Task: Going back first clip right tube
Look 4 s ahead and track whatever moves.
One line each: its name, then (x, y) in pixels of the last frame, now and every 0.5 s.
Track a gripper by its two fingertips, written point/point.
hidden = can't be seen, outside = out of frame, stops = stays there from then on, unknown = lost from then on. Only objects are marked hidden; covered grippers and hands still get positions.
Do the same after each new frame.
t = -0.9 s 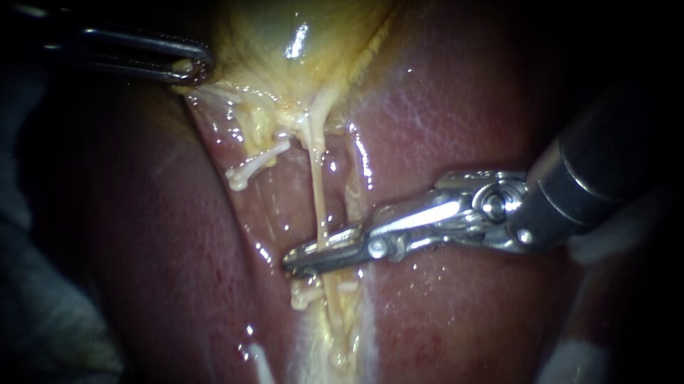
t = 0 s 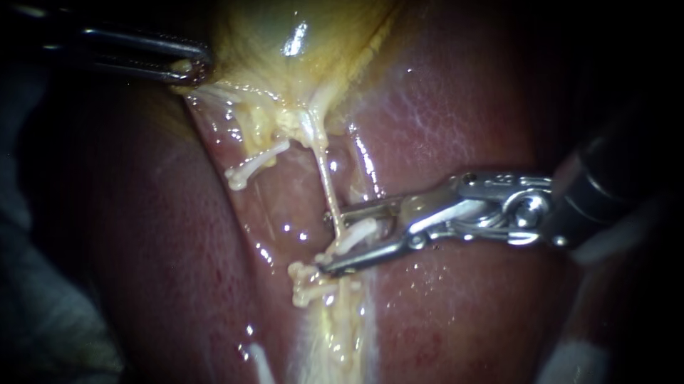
white surgical clip: (348, 241) (346, 251) (303, 243) (283, 250) (282, 244) (316, 244) (328, 245) stops
thin pale tissue tube: (338, 225) (336, 226) (299, 226) (283, 225) (281, 225) (320, 226) (330, 226) (327, 228) (332, 231)
left gripper: (207, 53)/(201, 78) (206, 53)/(201, 78) (206, 53)/(201, 78) (206, 53)/(201, 78) (206, 53)/(201, 78) (206, 53)/(201, 78) (206, 53)/(201, 78) (210, 56)/(204, 80) (223, 65)/(215, 91)
right gripper: (326, 218)/(320, 268) (341, 223)/(338, 285) (303, 215)/(292, 275) (270, 225)/(264, 278) (265, 229)/(260, 263) (284, 229)/(282, 271) (325, 217)/(326, 272) (391, 178)/(390, 248) (406, 174)/(409, 245)

